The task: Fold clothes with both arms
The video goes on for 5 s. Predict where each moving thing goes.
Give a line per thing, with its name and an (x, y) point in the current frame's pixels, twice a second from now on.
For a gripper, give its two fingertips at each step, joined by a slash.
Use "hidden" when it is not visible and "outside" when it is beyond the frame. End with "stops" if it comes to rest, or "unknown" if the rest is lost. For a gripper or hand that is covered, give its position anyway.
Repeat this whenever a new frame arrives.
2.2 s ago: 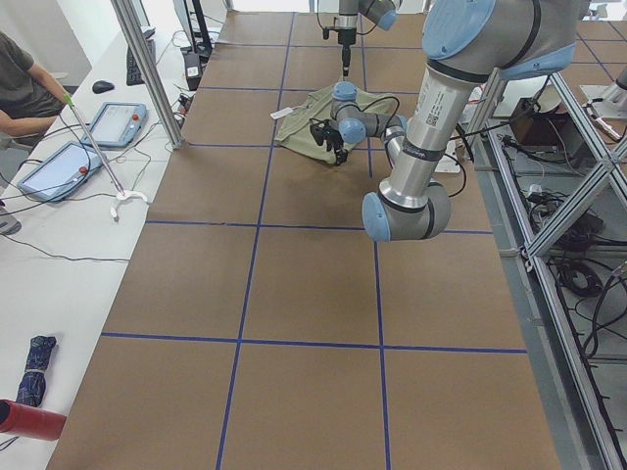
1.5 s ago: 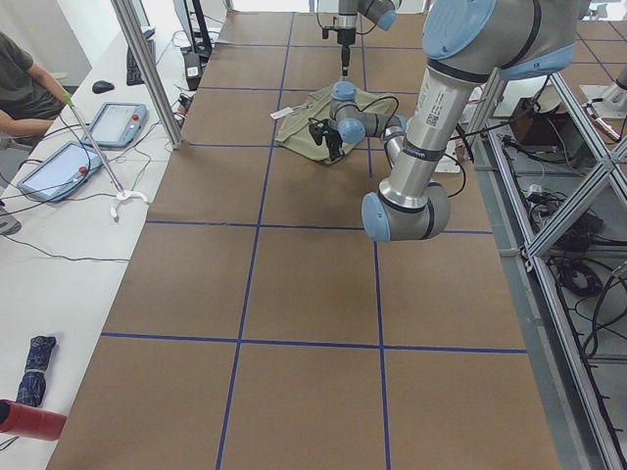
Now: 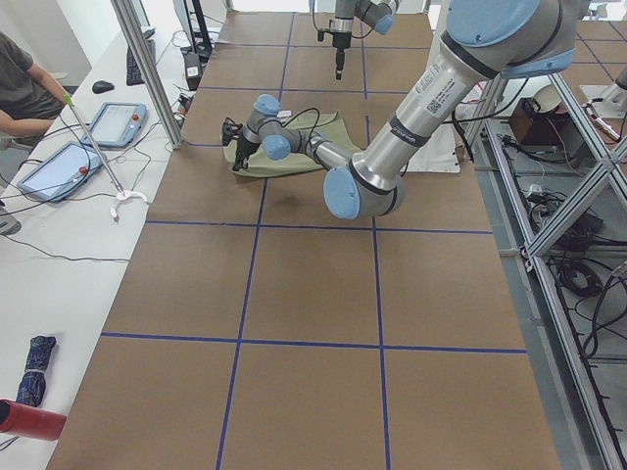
olive green shirt: (291, 147) (282, 147) (278, 147) stops
robot's left gripper: (237, 170)/(237, 169) (218, 152)/(218, 151) (210, 152)/(212, 140) (209, 164)/(214, 146) (236, 171)/(242, 152) (269, 158)/(274, 138) (275, 157)/(280, 137) (276, 158)/(281, 138) (279, 159)/(284, 140) (284, 159)/(288, 139) (284, 159)/(289, 139)
robot's right gripper: (338, 80)/(338, 75) (337, 81)/(337, 75) (335, 81)/(335, 75) (333, 89)/(334, 83) (326, 108)/(327, 98) (328, 128)/(327, 115) (332, 129)/(329, 115) (333, 129)/(329, 115) (331, 124)/(327, 109) (334, 111)/(330, 96) (326, 118)/(321, 104)

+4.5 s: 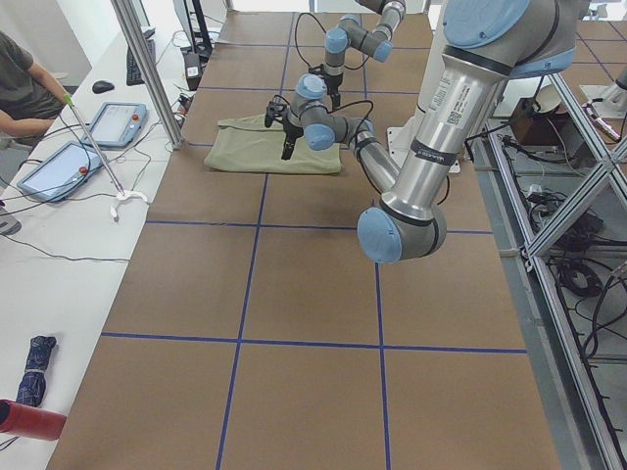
robot's right gripper: (334, 110)/(330, 96) (325, 119)/(320, 104) (321, 129)/(316, 114) (321, 129)/(316, 114) (323, 129)/(318, 114) (324, 129)/(319, 115) (323, 128)/(318, 114) (322, 126)/(318, 111) (322, 120)/(318, 106) (318, 116)/(313, 102) (311, 125)/(307, 110)

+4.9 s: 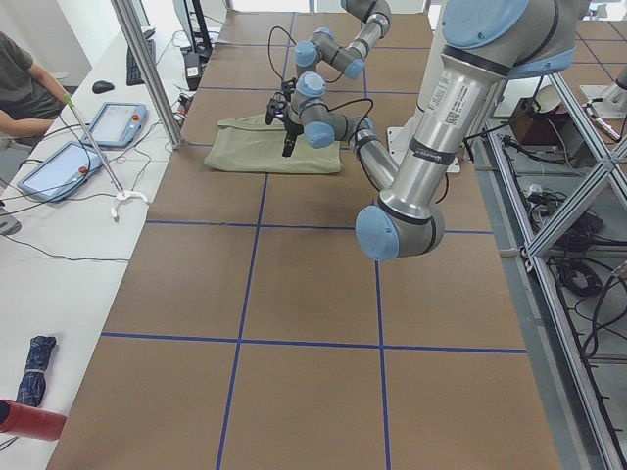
robot's right gripper: (312, 124)/(307, 109) (310, 129)/(305, 115) (310, 127)/(306, 113) (310, 116)/(306, 103) (310, 109)/(305, 96) (297, 115)/(293, 102) (289, 125)/(285, 111) (287, 125)/(283, 111) (282, 119)/(278, 106) (277, 110)/(272, 96) (265, 113)/(261, 99)

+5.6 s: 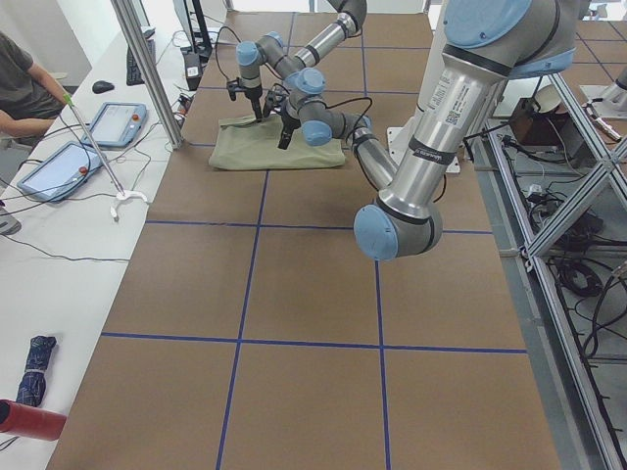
robot's left gripper: (281, 147)/(286, 127) (280, 147)/(286, 126) (280, 146)/(286, 125) (280, 146)/(286, 125) (281, 146)/(286, 126) (285, 146)/(289, 125) (318, 150)/(317, 129) (338, 160)/(330, 142) (346, 164)/(336, 149) (343, 164)/(334, 151) (343, 166)/(335, 154)
robot's right gripper: (260, 122)/(256, 108) (257, 125)/(253, 111) (254, 123)/(250, 109) (250, 117)/(247, 103) (247, 112)/(243, 99) (249, 111)/(246, 98) (270, 100)/(268, 88) (292, 96)/(289, 85) stops

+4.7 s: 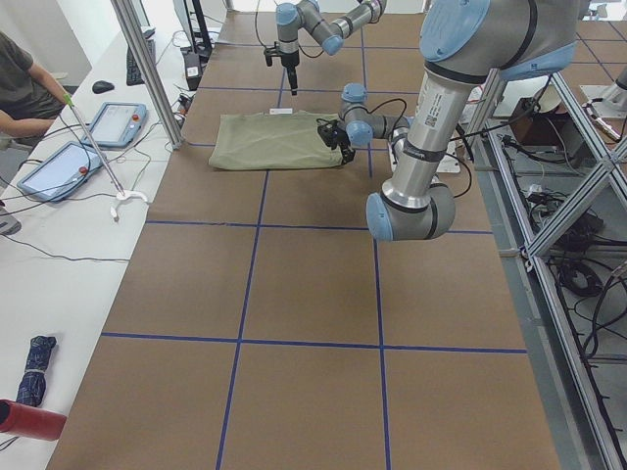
robot's left gripper: (343, 165)/(334, 152) (343, 166)/(335, 154) (340, 161)/(339, 159) (342, 156)/(342, 155) (349, 152)/(349, 150) (353, 152)/(352, 151) stops
robot's right gripper: (295, 96)/(292, 85) (295, 96)/(293, 85) (296, 97)/(293, 86) (300, 100)/(299, 89) (324, 112)/(328, 100) (345, 121)/(352, 110) (345, 126)/(353, 114) (342, 129)/(350, 117) stops

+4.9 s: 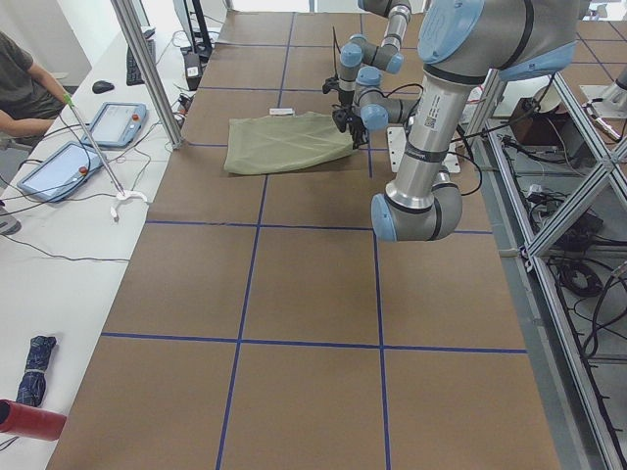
olive green shirt: (288, 142) (290, 142) (293, 142) (304, 140) (315, 139) (313, 139) (304, 140) (299, 141) (295, 142) stops
robot's left gripper: (355, 149)/(354, 147) (355, 148)/(355, 146) (355, 148)/(355, 146) (360, 147)/(359, 146) (379, 142)/(379, 141) (372, 135)/(371, 134) (336, 132)/(335, 130) (306, 140)/(305, 138) (270, 147)/(267, 138) (240, 159)/(234, 140) (218, 176)/(218, 155)
robot's right gripper: (341, 128)/(349, 118) (344, 128)/(348, 123) (345, 126)/(346, 125) (348, 119)/(349, 117) (370, 109)/(370, 108) (360, 106)/(361, 105) (320, 103)/(321, 103) (290, 111)/(291, 110) (270, 114)/(276, 111) (257, 110)/(272, 103) (255, 89)/(266, 81)

